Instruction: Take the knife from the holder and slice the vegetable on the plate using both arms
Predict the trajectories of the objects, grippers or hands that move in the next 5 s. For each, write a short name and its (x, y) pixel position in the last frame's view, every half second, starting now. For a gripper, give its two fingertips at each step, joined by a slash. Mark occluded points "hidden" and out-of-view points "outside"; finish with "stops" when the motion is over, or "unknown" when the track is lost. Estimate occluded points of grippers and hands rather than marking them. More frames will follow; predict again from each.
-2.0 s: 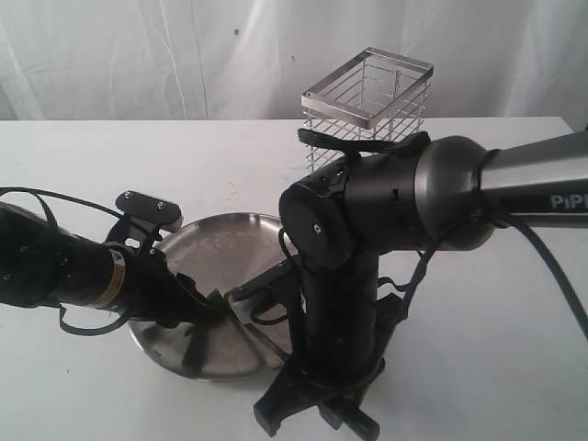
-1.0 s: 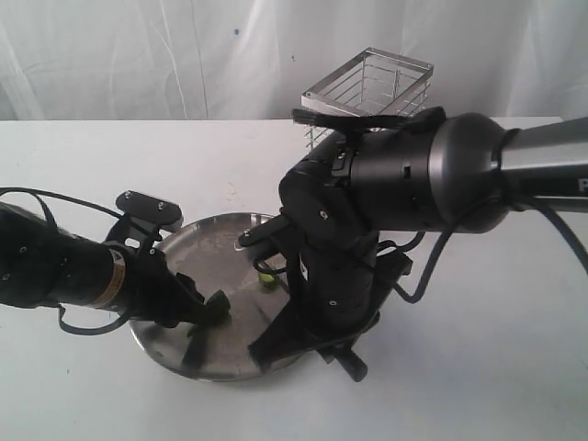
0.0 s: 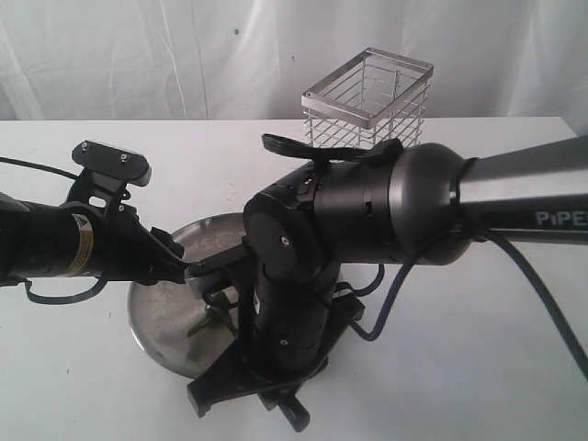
black-handled knife: (254, 359) (254, 352) (255, 356) (257, 361) (258, 362) (258, 362) (259, 363) (260, 364) (262, 366) (263, 367) (269, 372)
robot's left gripper: (150, 245)/(189, 254) (151, 246)/(190, 254) (152, 246)/(190, 254) (191, 252)/(194, 252) (179, 259)/(182, 258) (207, 263)/(209, 263) (213, 265)/(215, 264) (219, 287)/(221, 287) (212, 250)/(214, 250) (227, 296)/(229, 296) (211, 258)/(213, 257)
robot's right gripper: (264, 405)/(281, 394) (264, 394)/(281, 384) (265, 401)/(282, 391) (270, 408)/(287, 398) (270, 407)/(287, 397) (270, 407)/(287, 397) (270, 407)/(287, 397) (271, 408)/(287, 398) (273, 411)/(289, 400) (274, 413)/(291, 402) (281, 421)/(298, 410)

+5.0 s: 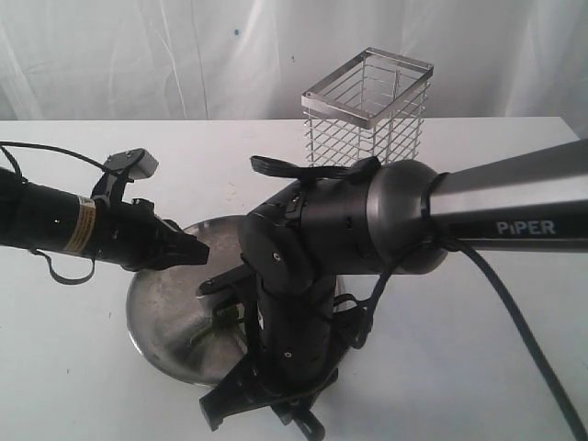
black-handled knife: (269, 372) (249, 344) (249, 338) (250, 332) (250, 327) (250, 320) (250, 309) (256, 300) (263, 286) (266, 277) (266, 285)
round steel plate: (232, 301) (232, 300) (234, 301) (236, 301) (237, 301) (237, 302) (237, 305) (238, 310) stops
small cucumber with stem: (219, 321) (205, 301) (205, 298) (206, 294) (206, 292) (204, 293) (202, 293) hidden (194, 331) stops
robot's left gripper: (211, 258)/(213, 257) (211, 264)/(214, 264) (207, 263)/(209, 263) (217, 284)/(219, 284) (218, 291)/(220, 291) (217, 289)/(220, 289) (209, 287)/(211, 286) (224, 318)/(226, 318) (211, 261)/(220, 262) (177, 208)/(195, 208) (177, 207)/(194, 206)
robot's right gripper: (281, 421)/(298, 410) (261, 391)/(277, 380) (258, 384)/(273, 373) (258, 380)/(274, 369) (261, 376)/(276, 366) (258, 366)/(273, 356) (261, 365)/(276, 355) (268, 347)/(282, 337) (280, 321)/(294, 310) (292, 337)/(306, 326) (261, 340)/(282, 328)

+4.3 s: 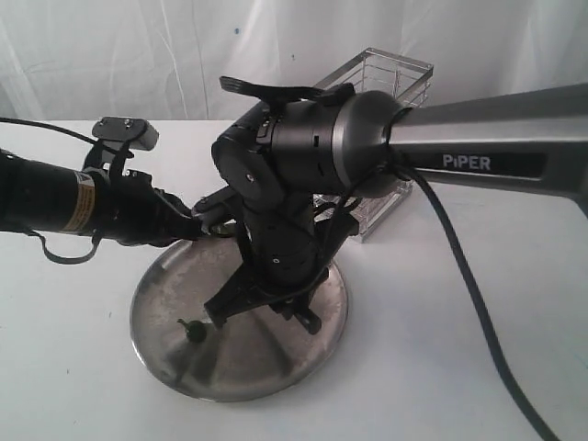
black-handled knife: (266, 274) (266, 282) (266, 290) (266, 299) stops
robot's left gripper: (196, 226)/(213, 227) (176, 207)/(193, 206) (174, 194)/(192, 193) (64, 118)/(67, 117) (23, 174)/(25, 174) (46, 201)/(48, 202) (47, 203)/(48, 204) (48, 205)/(49, 206) (2, 179)/(4, 180) outside outside
robot's right gripper: (285, 317)/(299, 306) (264, 335)/(279, 326) (247, 330)/(281, 312) (239, 270)/(241, 269) (269, 337)/(269, 337) (292, 312)/(292, 312) outside outside stops

